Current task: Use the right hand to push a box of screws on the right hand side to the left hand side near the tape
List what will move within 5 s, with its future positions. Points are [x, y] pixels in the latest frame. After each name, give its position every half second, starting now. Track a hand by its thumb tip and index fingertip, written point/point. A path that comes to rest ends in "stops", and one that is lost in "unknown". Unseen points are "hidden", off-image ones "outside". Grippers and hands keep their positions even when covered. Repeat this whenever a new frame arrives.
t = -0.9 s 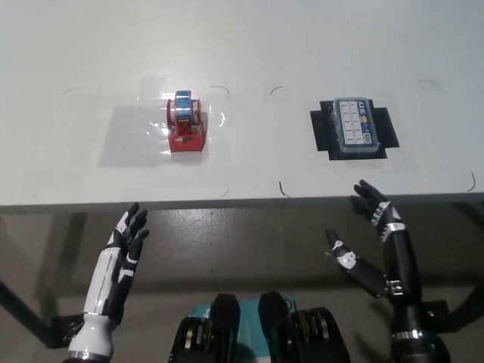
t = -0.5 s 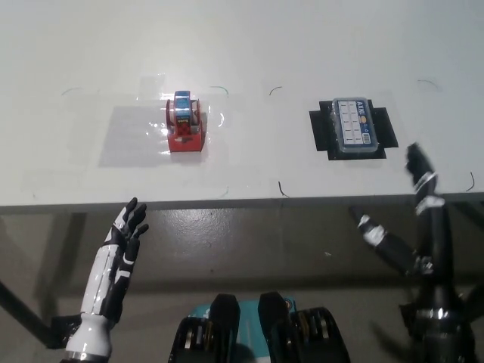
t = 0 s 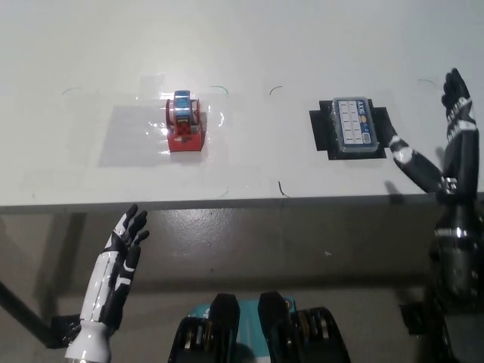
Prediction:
clear plastic box of screws: [355, 126] [355, 126] [355, 126] [355, 125] [333, 127] [300, 129] [269, 133] [250, 136] [231, 138] [217, 140] [213, 141]
red tape dispenser: [185, 123] [185, 123] [185, 123] [185, 123] [185, 123] [185, 123] [185, 123] [185, 123] [183, 122] [178, 122] [172, 122]
left hand: [136, 247]/[135, 206] [138, 250]/[137, 209] [137, 250]/[136, 208] [136, 248]/[135, 207] [133, 247]/[134, 205] [132, 247]/[133, 204] [131, 247]/[134, 203] [129, 247]/[132, 200] [128, 245]/[131, 198] [127, 242]/[130, 195] [127, 240]/[129, 192]
right hand: [380, 123]/[455, 70] [351, 97]/[408, 49] [333, 115]/[382, 75] [333, 118]/[381, 83] [303, 119]/[355, 88] [276, 110]/[327, 91] [250, 103]/[299, 95] [238, 100]/[285, 100] [221, 101]/[267, 102] [208, 100]/[254, 100] [218, 90]/[270, 82]

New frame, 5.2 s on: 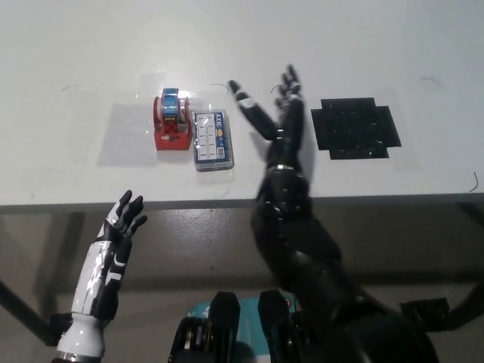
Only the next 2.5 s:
left hand: [127, 239]/[129, 191] [126, 240]/[130, 193] [122, 235]/[129, 188] [119, 218]/[123, 166] [105, 223]/[121, 170] [117, 239]/[129, 190]
right hand: [231, 82]/[290, 66] [320, 85]/[392, 54] [399, 185]/[470, 137] [343, 259]/[379, 175] [306, 281]/[324, 205] [315, 272]/[336, 200]

